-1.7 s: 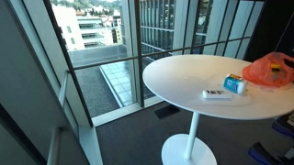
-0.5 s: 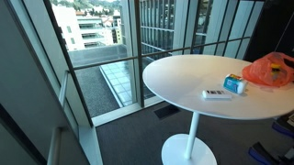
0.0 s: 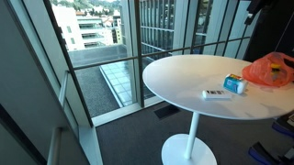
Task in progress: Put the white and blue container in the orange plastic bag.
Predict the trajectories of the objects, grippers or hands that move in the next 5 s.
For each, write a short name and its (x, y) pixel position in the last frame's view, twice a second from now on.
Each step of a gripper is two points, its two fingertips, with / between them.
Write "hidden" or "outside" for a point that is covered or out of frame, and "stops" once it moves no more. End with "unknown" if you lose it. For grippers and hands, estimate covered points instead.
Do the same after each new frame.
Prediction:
white and blue container: (234, 85) (234, 85) (234, 85) (234, 85) (234, 85) (234, 85) (234, 85) (234, 86) (234, 87) (241, 77) (249, 65)
gripper: (260, 23)/(248, 25) (250, 39)/(239, 42) (246, 43)/(234, 46) (245, 50)/(233, 53) (240, 64)/(229, 66) (240, 72)/(230, 74) (236, 77)/(227, 80) (232, 79)/(224, 83) (229, 82)/(224, 84) (228, 79)/(224, 80) (236, 63)/(231, 64)

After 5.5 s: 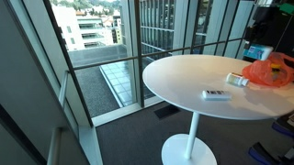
white and blue container: (258, 52) (280, 47) (292, 50) (292, 54) (288, 59) (285, 65) (283, 67) (279, 65) (275, 63) (271, 63) (267, 63)
gripper: (252, 48)/(247, 49) (277, 42)/(270, 42) outside/(287, 45) outside/(288, 49) (287, 55)/(278, 55) (284, 61)/(275, 60) (279, 64)/(271, 63) (276, 62)/(268, 61) (271, 59)/(264, 59) (268, 58)/(260, 58) (263, 59)/(256, 58)

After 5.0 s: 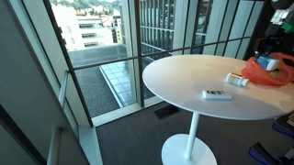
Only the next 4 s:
white and blue container: (267, 63) (265, 67) (264, 71) (262, 74) stops
gripper: (263, 59)/(256, 58) (260, 63)/(254, 62) (259, 68)/(253, 67) (258, 70)/(252, 70) (260, 68)/(249, 68) (256, 59)/(245, 60) (257, 55)/(246, 56) (261, 51)/(248, 53) (266, 40)/(249, 43)

